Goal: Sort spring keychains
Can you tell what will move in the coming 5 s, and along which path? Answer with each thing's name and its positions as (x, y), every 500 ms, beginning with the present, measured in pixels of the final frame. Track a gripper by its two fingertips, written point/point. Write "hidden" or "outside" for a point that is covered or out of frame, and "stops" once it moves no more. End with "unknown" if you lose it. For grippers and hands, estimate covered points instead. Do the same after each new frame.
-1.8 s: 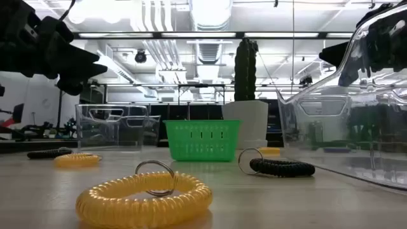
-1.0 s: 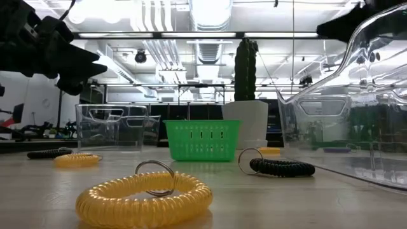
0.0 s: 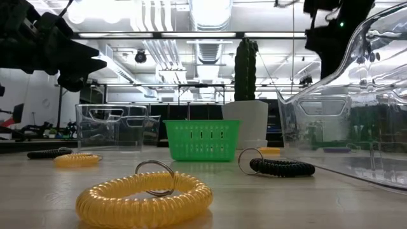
purple spring keychain: (337, 150) (337, 150) (337, 150) (337, 150) (337, 150) (337, 150) hidden hidden hidden hidden (203, 27)
robot's left gripper: (106, 71)/(100, 62) (106, 70)/(100, 62) (106, 71)/(100, 62) (106, 71)/(100, 62) (106, 71)/(100, 62) (106, 71)/(100, 62) (105, 73)/(101, 60) (107, 71)/(103, 58) (113, 60)/(112, 48) (115, 48)/(114, 34) (134, 24)/(131, 10)
robot's right gripper: (323, 82)/(324, 82) (334, 99)/(337, 99) (345, 119)/(355, 119) (341, 145)/(354, 142) (340, 155)/(352, 150) (342, 154)/(346, 152) (327, 139)/(327, 139) (293, 63)/(293, 64) outside outside (215, 22)/(215, 22)

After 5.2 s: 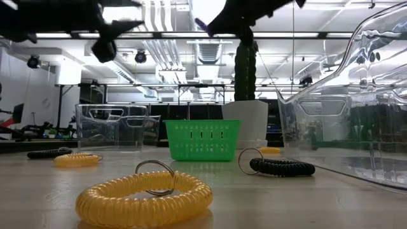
purple spring keychain: (203, 27) (202, 26) (202, 25) (202, 24) (202, 25) (202, 26) (177, 53) (141, 90) (129, 116) (126, 129) (124, 138)
robot's left gripper: (145, 22)/(144, 7) (170, 28)/(171, 15) (188, 26)/(192, 16) (193, 30)/(198, 21) (194, 27)/(197, 22) (195, 26)/(196, 25) (172, 54)/(173, 54) (133, 88)/(133, 88) (125, 113)/(126, 113) (121, 130)/(122, 130) (119, 134)/(121, 135)
robot's right gripper: (206, 31)/(206, 32) (206, 31)/(206, 31) (206, 24)/(206, 24) (206, 23)/(207, 23) (207, 22)/(207, 22) (209, 27)/(210, 27) (224, 35)/(230, 34) (282, 52)/(286, 49) (283, 47)/(288, 45) stops

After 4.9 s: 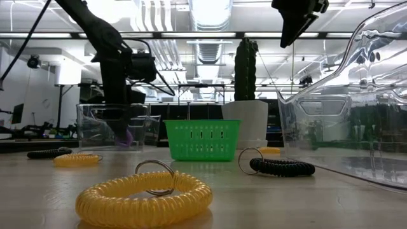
robot's left gripper: (119, 135)/(120, 135) (119, 134)/(121, 134) (120, 128)/(128, 130) (122, 80)/(131, 77) (81, 53)/(92, 40) outside outside outside outside outside outside

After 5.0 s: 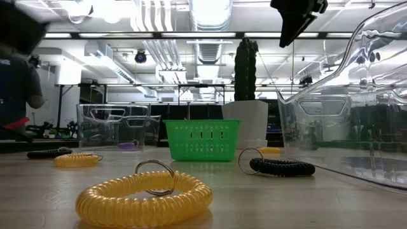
purple spring keychain: hidden hidden hidden hidden (150, 33) (134, 66) (124, 102) (121, 128) (123, 135) (123, 138) (123, 140)
robot's left gripper: outside outside outside outside (145, 49)/(145, 48) (128, 72)/(128, 72) (118, 101)/(118, 101) (113, 130)/(113, 130) (116, 131)/(117, 131) (115, 131)/(119, 132) (114, 125)/(122, 126)

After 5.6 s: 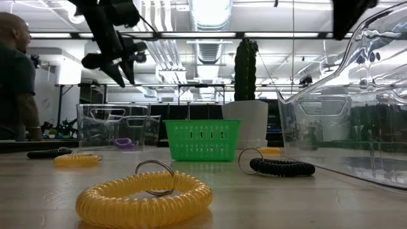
robot's right gripper: (337, 38)/(340, 40) outside outside outside outside outside outside outside outside outside outside

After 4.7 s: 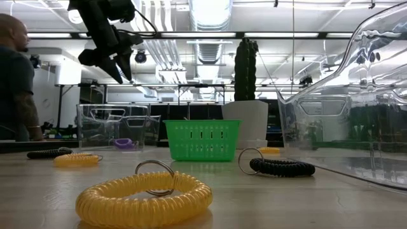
purple spring keychain: hidden hidden hidden hidden hidden hidden (217, 8) (198, 8) (194, 9) (192, 9) (190, 8)
robot's left gripper: (120, 80)/(128, 77) (120, 80)/(128, 77) (120, 80)/(128, 77) (123, 79)/(130, 76) (149, 62)/(155, 55) (176, 24)/(178, 14) (181, 9)/outside (182, 9)/outside (183, 7)/outside (184, 3)/outside (187, 10)/(188, 3)
robot's right gripper: outside outside outside outside outside (254, 5)/(255, 5) (220, 2)/(221, 2) (203, 4)/(203, 4) (199, 5)/(200, 6) (196, 5)/(196, 5) (194, 4)/(195, 4)

